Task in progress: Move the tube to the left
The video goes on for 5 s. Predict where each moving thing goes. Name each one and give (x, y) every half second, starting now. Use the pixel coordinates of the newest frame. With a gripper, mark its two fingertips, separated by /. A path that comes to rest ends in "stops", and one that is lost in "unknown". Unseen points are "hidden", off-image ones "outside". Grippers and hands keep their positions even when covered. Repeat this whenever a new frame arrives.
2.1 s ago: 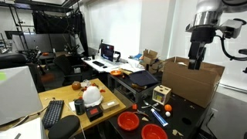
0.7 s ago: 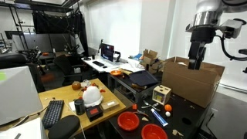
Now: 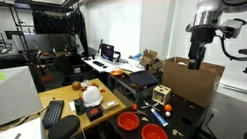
gripper: (195, 69)/(191, 69) (191, 69)/(185, 69) (180, 71)/(173, 72) (173, 78)/(166, 80) (168, 81)/(161, 82) (166, 86)/(157, 87) (164, 89)/(155, 89) (164, 86)/(156, 86) (162, 85)/(153, 85) (160, 93)/(150, 92) (166, 97)/(156, 97)

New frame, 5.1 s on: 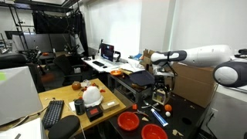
gripper: (166, 98)/(156, 97) (169, 100)/(159, 99) (168, 102)/(158, 102) (165, 104)/(156, 104) (165, 106)/(155, 105) (162, 105)/(152, 104) (162, 106)/(152, 104) (166, 115)/(155, 114) (165, 114)/(155, 113) (165, 121)/(154, 119) (167, 119)/(156, 118)

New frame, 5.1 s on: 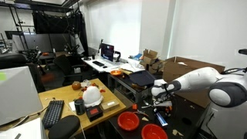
blue and white toothpaste tube: (160, 117) (161, 117) (161, 117) (161, 116) (161, 117) (162, 118) (163, 117) (164, 115) (164, 119) (168, 123) (170, 124)
small white ball: (168, 114) (168, 113) (167, 113) (166, 113) (165, 114) (165, 116) (166, 118) (166, 120) (167, 124) (170, 127) (174, 131)
gripper: (167, 118)/(157, 117) (168, 115)/(158, 115) (164, 116)/(157, 115) (161, 114)/(159, 114) (161, 115)/(159, 115) (161, 117)/(159, 117) (162, 117)/(161, 117) (163, 113)/(161, 113) (163, 118)/(161, 118) (165, 121)/(163, 121) (167, 121)/(165, 122)

